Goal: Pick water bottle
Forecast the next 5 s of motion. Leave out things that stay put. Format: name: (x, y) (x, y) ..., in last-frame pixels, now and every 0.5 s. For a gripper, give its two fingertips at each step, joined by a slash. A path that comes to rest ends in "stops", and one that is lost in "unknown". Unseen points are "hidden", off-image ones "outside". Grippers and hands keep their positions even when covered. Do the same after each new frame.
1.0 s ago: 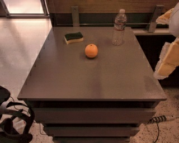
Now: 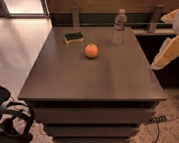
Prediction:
robot gripper: (154, 66)/(162, 19) (151, 59)/(166, 20) (148, 51)/(169, 21) (146, 46)/(168, 21) (146, 42)/(168, 20) (142, 38)/(164, 17) (136, 34)/(159, 15) (130, 31)/(153, 14) (123, 27)/(147, 13) (119, 27)/(142, 14) (116, 27)/(139, 15)

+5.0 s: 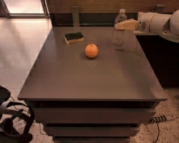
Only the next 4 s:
clear plastic water bottle: (119, 28) (119, 28) (119, 28) (119, 29) (118, 29) (117, 29) (118, 27) (120, 23) (121, 20)
robot gripper: (116, 27)/(139, 15) (114, 27)/(136, 15) (112, 27)/(132, 16) (111, 27)/(129, 17) (112, 26)/(125, 19) (112, 24)/(120, 20) (113, 22)/(120, 18) (114, 18)/(121, 14) (116, 15)/(123, 11)

